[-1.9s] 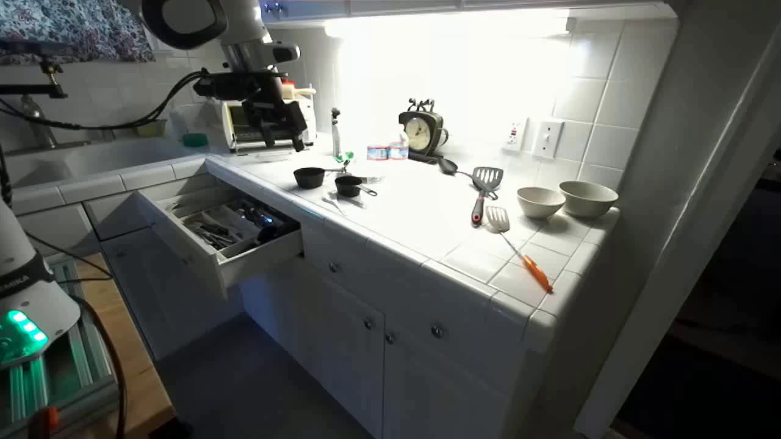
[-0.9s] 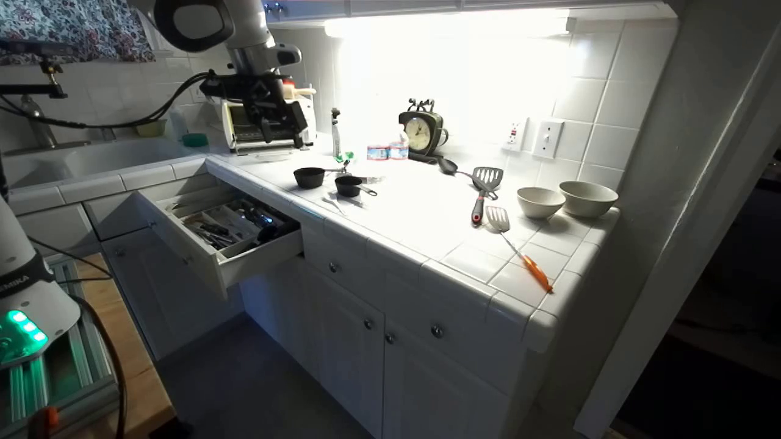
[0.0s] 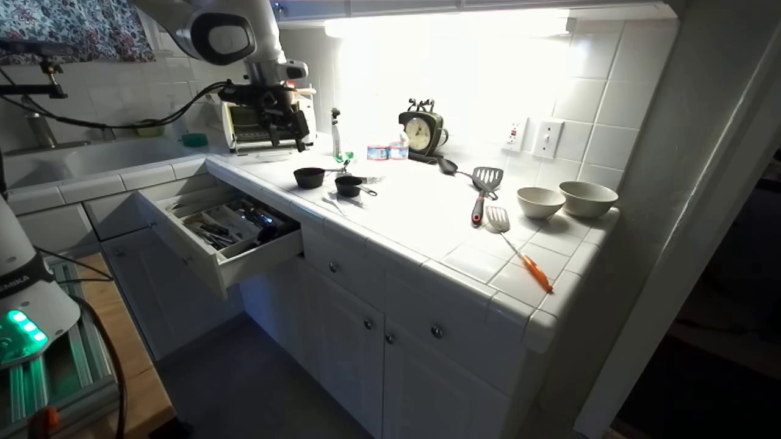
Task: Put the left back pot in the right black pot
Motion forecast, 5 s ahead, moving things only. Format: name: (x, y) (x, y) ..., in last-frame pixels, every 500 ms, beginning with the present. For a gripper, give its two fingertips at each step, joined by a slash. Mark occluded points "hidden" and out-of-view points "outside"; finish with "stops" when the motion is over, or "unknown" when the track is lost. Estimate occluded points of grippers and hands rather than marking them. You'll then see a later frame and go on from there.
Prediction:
gripper: (302, 151)/(278, 146) (302, 153)/(284, 146) (298, 163)/(292, 153) (302, 167)/(297, 156) (312, 173)/(306, 160) (318, 173)/(309, 161) (325, 175)/(315, 164) (330, 176)/(320, 165) (332, 178)/(323, 167) stops

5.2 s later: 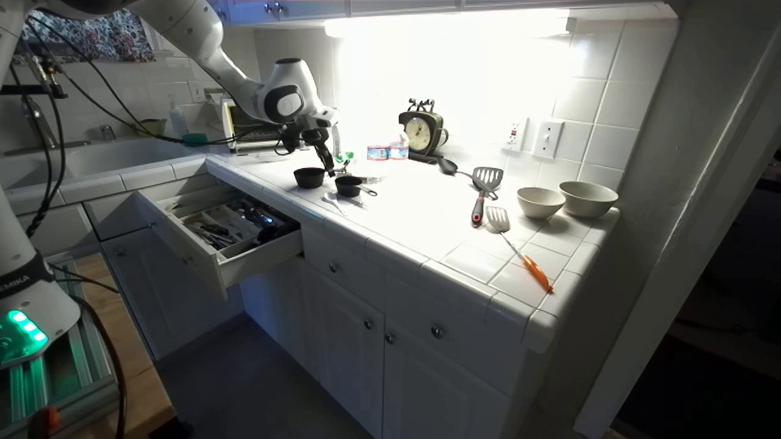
black measuring cup: (312, 177) (312, 177) (313, 177) (314, 177) (315, 174) (317, 168) (320, 160) (325, 159) (328, 162) (333, 164) (337, 168)
gripper: (333, 176)/(329, 171) (333, 174)/(331, 171) (333, 174)/(331, 171) (334, 174)/(332, 171) (336, 173)/(335, 170) (337, 167)/(337, 164) (340, 159)/(341, 156) (345, 161)/(347, 158) (346, 165)/(349, 162) (350, 168)/(354, 165) (353, 173)/(357, 170)

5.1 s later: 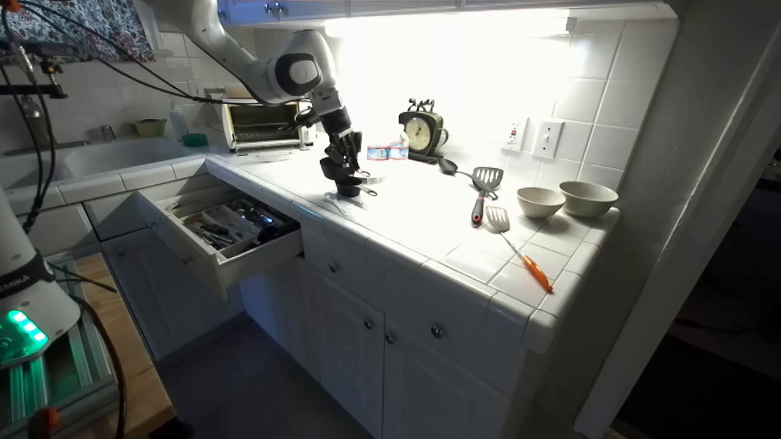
black measuring cup: (338, 168) (340, 171) (343, 173) (347, 175) (349, 178) stops
gripper: (353, 173)/(358, 170) (354, 176)/(359, 173) (358, 175)/(363, 171) (361, 178)/(366, 174) (363, 181)/(368, 178) (363, 184)/(368, 181) (362, 185)/(367, 182) (362, 186)/(367, 183) (358, 186)/(369, 180) (352, 183)/(372, 171) (347, 174)/(366, 163)

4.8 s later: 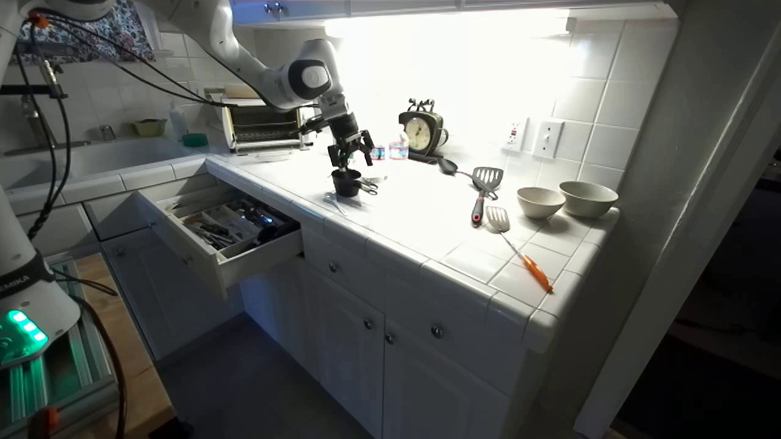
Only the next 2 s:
gripper: (350, 178)/(370, 166) (341, 164)/(359, 154) (340, 150)/(347, 141) (340, 146)/(335, 137) (338, 143)/(322, 135)

